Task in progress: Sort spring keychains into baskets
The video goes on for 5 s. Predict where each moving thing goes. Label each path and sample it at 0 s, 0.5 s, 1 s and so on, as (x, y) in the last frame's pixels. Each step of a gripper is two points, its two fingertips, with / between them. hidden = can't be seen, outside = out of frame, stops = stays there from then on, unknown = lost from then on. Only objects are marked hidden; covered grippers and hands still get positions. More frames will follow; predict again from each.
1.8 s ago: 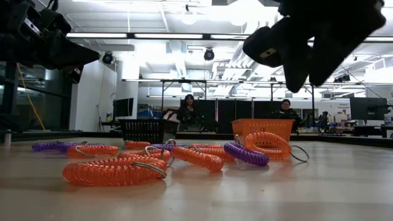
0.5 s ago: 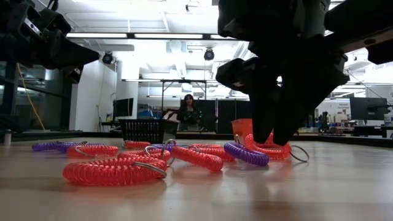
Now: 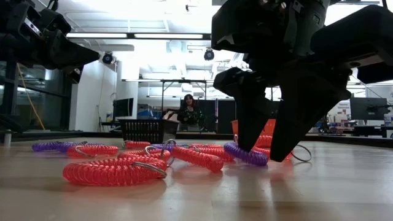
purple spring keychain: (246, 153) (245, 153) (244, 149) (243, 145) (234, 122) (222, 95) (233, 97) (251, 110) (259, 126) (259, 139) (259, 141)
orange spring keychain: (272, 149) (276, 152) (278, 152) stops
robot's right gripper: (273, 154)/(243, 149) (278, 174)/(250, 168) (270, 175)/(256, 171) (255, 158)/(252, 158) (214, 83)/(212, 84) (216, 82)/(217, 82) (228, 97)/(229, 96) (255, 108)/(254, 107) (256, 121)/(255, 120) (251, 120)/(250, 119) (249, 115)/(248, 113)

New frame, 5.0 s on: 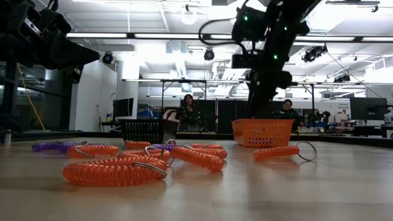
purple spring keychain: (167, 149) (167, 149) (167, 149) (167, 149) (167, 149) (167, 149) (167, 149) (167, 149) (184, 130) (225, 106) (260, 104)
robot's right gripper: (249, 115)/(248, 113) (238, 92)/(235, 94) (206, 89)/(205, 95) (172, 113)/(173, 117) (173, 133)/(174, 132) (172, 141)/(173, 140) (169, 147)/(170, 145) (173, 148)/(174, 147) (177, 130)/(177, 129) (224, 99)/(224, 99) (264, 101)/(265, 101)

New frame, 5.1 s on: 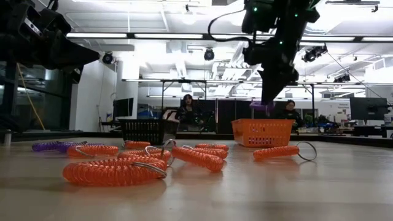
purple spring keychain: (262, 106) (260, 128) (260, 133) stops
robot's left gripper: (98, 57)/(98, 57) (98, 57)/(98, 57) (98, 57)/(98, 57) (98, 57)/(98, 57) (98, 57)/(98, 57) (102, 57)/(102, 57) (103, 57)/(103, 57) (100, 59)/(100, 59) (64, 90)/(64, 89) (54, 111)/(60, 106) (44, 133)/(56, 129)
robot's right gripper: (264, 104)/(265, 104) (261, 123)/(262, 123) (258, 117)/(260, 118) (259, 85)/(260, 89) (275, 71)/(276, 76) (276, 69)/(276, 75) (278, 65)/(278, 71) (279, 65)/(278, 71) (281, 65)/(279, 71) (282, 67)/(280, 72) (288, 69)/(285, 74)

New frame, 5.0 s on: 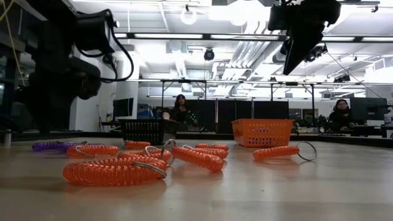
purple spring keychain: (51, 147) (51, 147) (50, 147) (42, 147) (99, 108) (154, 62) (190, 13) (195, 4) stops
robot's left gripper: (44, 133)/(56, 129) (36, 141)/(47, 139) (31, 154)/(42, 154) (35, 155)/(38, 155) (82, 129)/(84, 128) (153, 64)/(154, 63) (189, 10)/(190, 8) (196, 3)/(197, 1) stops
robot's right gripper: (288, 69)/(285, 74) (291, 70)/(287, 75) (290, 70)/(287, 75) (291, 70)/(288, 75) (290, 69)/(287, 74) (257, 31)/(253, 41) outside outside outside outside outside

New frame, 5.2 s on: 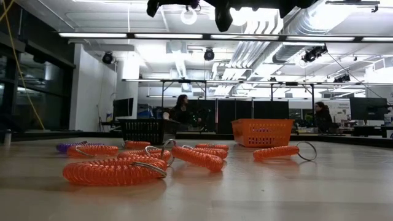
purple spring keychain: (194, 2) (195, 2) (200, 15) (235, 65) (257, 92) (261, 113) (259, 130) stops
robot's left gripper: (196, 2)/(197, 1) (194, 1)/outside (151, 2)/outside (137, 19)/(143, 12) (131, 26)/(136, 21) (127, 53)/(131, 46) (118, 75)/(122, 67) (96, 99)/(102, 92) (84, 121)/(86, 117) (57, 135)/(67, 132) (57, 145)/(74, 142)
robot's right gripper: outside outside (197, 1)/(196, 3) (234, 70)/(234, 71) (249, 84)/(249, 85) (254, 101)/(255, 103) (255, 103)/(257, 108) (256, 103)/(258, 108) (259, 102)/(260, 108) (263, 104)/(264, 110) (264, 104)/(264, 110)

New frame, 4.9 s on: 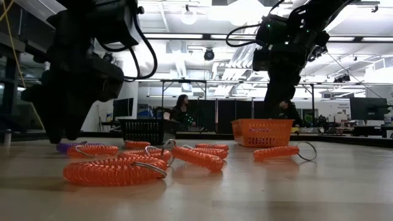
purple spring keychain: (79, 147) (79, 147) (82, 146) (86, 145) (90, 143) (129, 116) (172, 80) (205, 49) (213, 32) (214, 30) (216, 26)
robot's left gripper: (56, 143)/(71, 140) (52, 156)/(69, 156) (55, 157)/(62, 157) (55, 157)/(58, 157) (76, 145)/(79, 145) (120, 118)/(122, 118) (168, 81)/(169, 80) (200, 50)/(202, 48) (206, 39)/(207, 37) (206, 39)/(208, 37) (212, 33)/(213, 31)
robot's right gripper: (264, 104)/(264, 110) (264, 104)/(264, 110) (264, 104)/(264, 110) (264, 104)/(264, 110) (264, 104)/(264, 110) (264, 102)/(263, 108) (254, 84)/(251, 93) (225, 50)/(221, 58) (216, 33)/(213, 41) (221, 15)/(216, 24) (218, 11)/(215, 20)

